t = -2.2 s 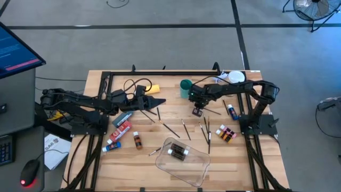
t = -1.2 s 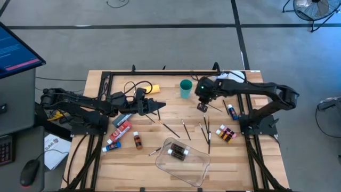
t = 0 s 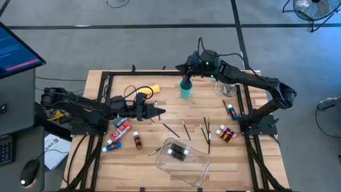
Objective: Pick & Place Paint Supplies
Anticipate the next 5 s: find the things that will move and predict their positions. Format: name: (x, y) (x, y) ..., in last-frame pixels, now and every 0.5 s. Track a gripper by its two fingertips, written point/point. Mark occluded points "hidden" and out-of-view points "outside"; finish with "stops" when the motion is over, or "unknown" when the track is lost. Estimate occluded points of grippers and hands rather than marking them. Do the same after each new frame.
robot's left gripper: (165, 111)/(165, 111) (165, 114)/(165, 114) (165, 114)/(165, 114) (165, 113)/(165, 113) (165, 113)/(165, 113) (165, 112)/(165, 112) (165, 111)/(165, 111) (165, 95)/(165, 95) (164, 87)/(164, 87) (164, 90)/(164, 90) (164, 92)/(164, 92)
robot's right gripper: (176, 67)/(176, 67) (178, 69)/(178, 69) (179, 73)/(179, 73) (181, 73)/(181, 73) (183, 73)/(183, 73) (183, 75)/(183, 74) (182, 76)/(184, 73) (182, 79)/(184, 76) (182, 79)/(183, 77) (180, 81)/(180, 81) (179, 83)/(179, 82)

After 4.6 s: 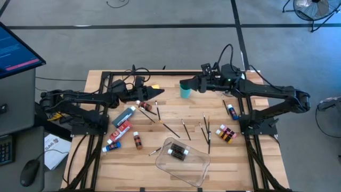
robot's left gripper: (164, 91)/(164, 91) (164, 92)/(164, 92) (157, 95)/(157, 95) (144, 112)/(144, 112) (141, 113)/(141, 113) (141, 110)/(141, 110) (141, 115)/(141, 115) (141, 112)/(141, 112) (139, 112)/(139, 112) (140, 109)/(140, 109) (141, 108)/(141, 108)

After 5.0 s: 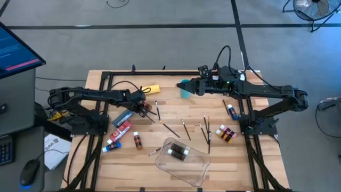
black paintbrush with orange tip: (146, 115) (146, 115) (146, 115) (146, 116) (147, 120) (149, 127) (149, 128) (149, 130) (150, 130) (151, 130) (152, 132)
robot's left gripper: (141, 108)/(141, 108) (141, 108)/(141, 108) (142, 108)/(142, 108) (142, 111)/(142, 111) (144, 118)/(144, 118) (147, 126)/(147, 126) (149, 129)/(149, 129) (142, 130)/(142, 130) (140, 132)/(140, 132) (146, 129)/(146, 129) (148, 124)/(148, 124)
robot's right gripper: (177, 85)/(176, 85) (177, 85)/(176, 85) (177, 85)/(176, 85) (177, 85)/(176, 85) (177, 85)/(176, 85) (177, 86)/(176, 85) (176, 87)/(176, 86) (176, 87)/(176, 86) (176, 89)/(177, 88) (176, 89)/(177, 89) (177, 95)/(178, 95)

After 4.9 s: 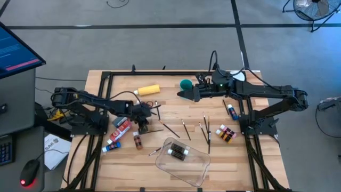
robot's left gripper: (148, 123)/(148, 123) (146, 130)/(146, 130) (144, 132)/(144, 133) (143, 133)/(143, 133) (144, 134)/(144, 135) (144, 134)/(144, 134) (144, 134)/(144, 135) (144, 135)/(144, 135) (148, 133)/(148, 133) (150, 130)/(150, 130) (151, 128)/(151, 128)
robot's right gripper: (177, 94)/(178, 94) (177, 95)/(178, 95) (177, 96)/(178, 95) (177, 96)/(178, 95) (177, 96)/(178, 95) (177, 96)/(178, 95) (177, 96)/(178, 95) (177, 96)/(178, 95) (177, 96)/(178, 95) (177, 96)/(178, 95) (178, 111)/(179, 110)

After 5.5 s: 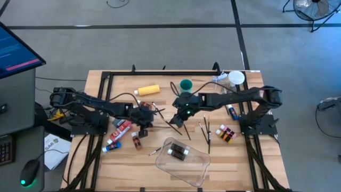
black paintbrush with orange tip: (158, 127) (159, 126) (159, 126) (159, 126) (160, 126) (161, 124) (158, 117) (154, 109) (152, 88) (153, 76) (156, 79)
robot's left gripper: (153, 126)/(153, 126) (155, 126)/(155, 126) (155, 125)/(155, 125) (155, 125)/(155, 125) (156, 125)/(156, 125) (157, 125)/(157, 125) (157, 120)/(157, 121) (152, 96)/(152, 97) (141, 83)/(141, 84) (145, 89)/(145, 89) (146, 92)/(146, 92)
robot's right gripper: (169, 123)/(171, 121) (161, 128)/(163, 123) (162, 130)/(164, 126) (162, 127)/(163, 122) (162, 129)/(164, 124) (165, 128)/(165, 127) (165, 127)/(165, 127) (154, 116)/(154, 116) (153, 89)/(153, 89) (150, 83)/(150, 83) (159, 88)/(159, 88)

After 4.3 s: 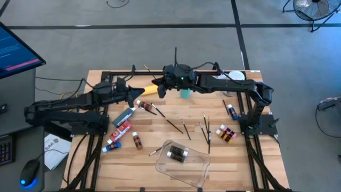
black paintbrush with orange tip: (151, 74) (155, 78) (158, 81) (161, 84) (161, 84) (161, 84) (161, 84) (162, 85) (163, 89) (165, 92) (168, 95)
robot's left gripper: (145, 89)/(145, 89) (145, 90)/(145, 90) (151, 91)/(150, 91) (159, 81)/(157, 83) (161, 80)/(159, 81) (160, 78)/(160, 78) (160, 79)/(160, 79) (161, 80)/(161, 80) (161, 82)/(161, 82) (162, 84)/(162, 84) (162, 86)/(162, 86)
robot's right gripper: (152, 81)/(152, 81) (156, 90)/(156, 90) (159, 91)/(159, 91) (159, 95)/(159, 95) (159, 95)/(159, 95) (159, 94)/(159, 94) (159, 95)/(159, 95) (159, 95)/(159, 95) (159, 93)/(160, 92) (159, 90)/(160, 90) (159, 89)/(160, 88)

